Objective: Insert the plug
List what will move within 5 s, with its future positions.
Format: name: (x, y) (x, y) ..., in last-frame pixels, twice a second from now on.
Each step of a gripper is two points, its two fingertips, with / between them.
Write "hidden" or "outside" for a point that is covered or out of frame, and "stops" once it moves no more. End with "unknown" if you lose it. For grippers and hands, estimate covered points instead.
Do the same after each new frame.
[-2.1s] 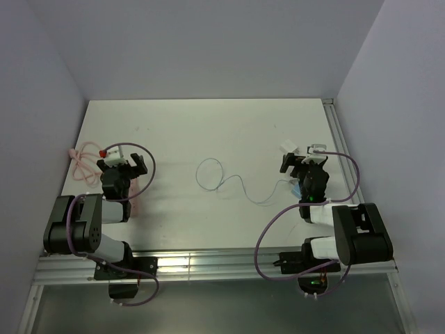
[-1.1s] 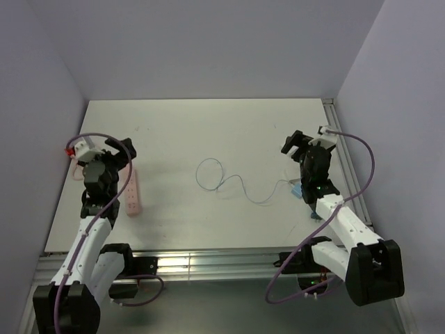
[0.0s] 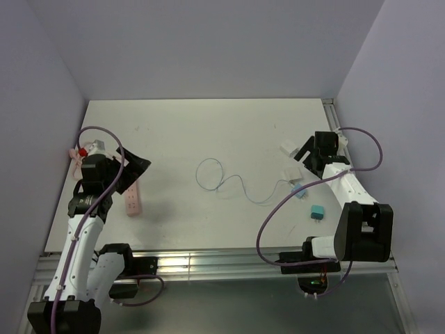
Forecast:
white cube plug adapter: (289, 148) (289, 148) (289, 148) (289, 148) hidden (289, 148) (287, 148) (278, 152) (225, 165) (208, 195) (200, 217)
robot's left gripper: (133, 177)/(148, 162) (138, 185)/(152, 171) (141, 184)/(154, 171) (144, 184)/(156, 172) (145, 181)/(157, 170) (145, 181)/(157, 170) (145, 181)/(157, 170) (155, 172)/(161, 167) (159, 157)/(167, 160) (182, 172)/(182, 202) (194, 185)/(185, 218)
robot's right gripper: (300, 159)/(319, 173) (299, 176)/(312, 187) (297, 184)/(311, 195) (295, 162)/(313, 173) (279, 147)/(297, 158) (280, 146)/(296, 157) (282, 144)/(293, 151) (270, 147)/(283, 153) (221, 162)/(225, 165) (210, 204)/(205, 200) (205, 222)/(198, 217)

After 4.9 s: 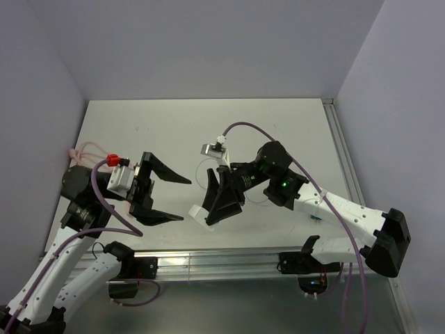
white cube plug adapter: (202, 217) (195, 217) (194, 216) (194, 199) (184, 173) (184, 166) (186, 169) stops
robot's left gripper: (190, 182)/(184, 215) (205, 197)/(192, 224) (203, 210)/(196, 225) (195, 190)/(196, 198) (183, 160)/(185, 165) (186, 159)/(188, 163) (189, 163)/(190, 167) (188, 163)/(190, 168) (188, 164)/(190, 168) (188, 165)/(190, 169) (180, 160)/(186, 170)
robot's right gripper: (206, 221)/(199, 216) (199, 221)/(193, 218) (198, 220)/(192, 216) (200, 193)/(200, 183) (201, 188)/(202, 178) (192, 179)/(192, 171) (190, 173)/(189, 168) (189, 176)/(188, 169) (189, 178)/(188, 169) (188, 179)/(187, 173) (186, 179)/(187, 173)

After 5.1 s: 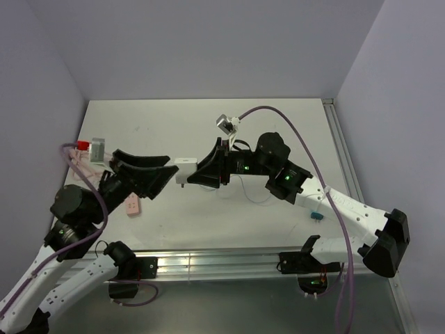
white cube plug adapter: (186, 171) (193, 178) (194, 186) (193, 191) (193, 194) (192, 197) (190, 198) (174, 184) (135, 169) (129, 171) (128, 174)
robot's left gripper: (169, 156)/(177, 165) (179, 150)/(190, 149) (180, 180)/(196, 178) (181, 191)/(198, 188) (185, 195)/(201, 193) (186, 197)/(200, 195) (187, 200)/(200, 198) (167, 184)/(182, 184) (124, 172)/(139, 170) (121, 174)/(136, 170) (119, 175)/(134, 171)
robot's right gripper: (188, 178)/(189, 172) (196, 186)/(200, 177) (199, 194)/(203, 185) (198, 200)/(201, 190) (197, 202)/(200, 192) (196, 204)/(199, 194) (194, 205)/(197, 195) (209, 196)/(222, 177) (213, 209)/(227, 195) (210, 212)/(222, 198) (209, 214)/(221, 199)

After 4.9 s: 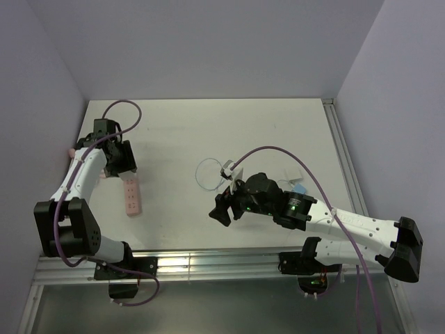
pink power strip: (131, 191) (131, 191) (131, 191) (131, 191) (131, 191) (131, 191) (132, 191) (135, 191) (135, 191) (139, 191) (150, 192)
robot's left gripper: (120, 175)/(134, 171) (119, 179)/(133, 175) (120, 180)/(134, 175) (121, 179)/(134, 175) (121, 180)/(135, 176) (122, 180)/(135, 175) (125, 180)/(138, 174) (127, 182)/(140, 176) (128, 183)/(139, 176) (131, 190)/(144, 185) (143, 191)/(161, 181)

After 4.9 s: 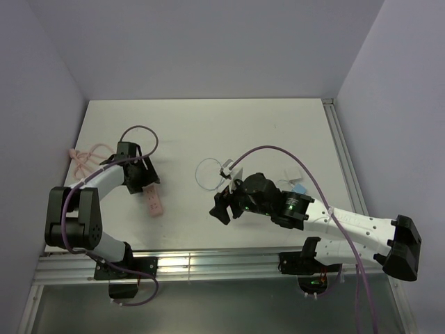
flat white charger: (293, 174) (293, 174) hidden (293, 174) (293, 174) (290, 174) (288, 174) hidden (207, 196) (204, 200) (204, 200)
robot's left gripper: (144, 190)/(159, 182) (137, 191)/(157, 180) (125, 168)/(145, 156) (140, 176)/(158, 167) (141, 179)/(161, 170) (143, 180)/(164, 171) (155, 183)/(175, 175) (173, 177)/(188, 173) (188, 187)/(199, 182) (199, 194)/(209, 190) (208, 200)/(211, 199)
robot's right gripper: (210, 212)/(222, 198) (211, 210)/(225, 197) (253, 167)/(273, 173) (285, 158)/(303, 172) (287, 165)/(301, 181) (286, 168)/(298, 182) (284, 164)/(296, 173) (219, 173)/(232, 166) (205, 201)/(213, 188) (201, 207)/(208, 192) (202, 206)/(209, 191)

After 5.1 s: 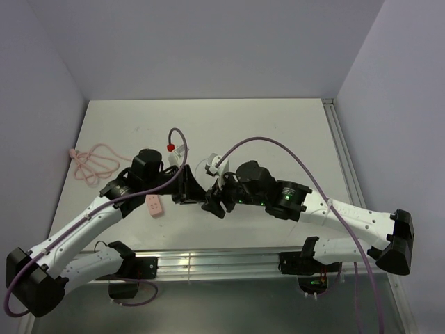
flat white charger: (204, 200) (203, 187) (203, 184) (203, 183) (200, 181) (222, 222) (259, 243) (265, 242) stops
robot's left gripper: (208, 200)/(211, 199) (200, 185)/(203, 182) (198, 186)/(201, 184) (201, 185)/(202, 186) (199, 182)/(200, 184) (198, 177)/(203, 186) (191, 181)/(202, 181) (197, 189)/(208, 188) (198, 193)/(209, 193) (198, 195)/(208, 195) (196, 196)/(207, 197)
robot's right gripper: (202, 206)/(210, 190) (211, 196)/(229, 183) (205, 193)/(219, 186) (203, 194)/(209, 188) (200, 193)/(203, 187) (202, 197)/(202, 196) (220, 180)/(221, 180) (252, 209)/(271, 217) (260, 226)/(278, 240) (254, 231)/(273, 246) (254, 233)/(271, 247)

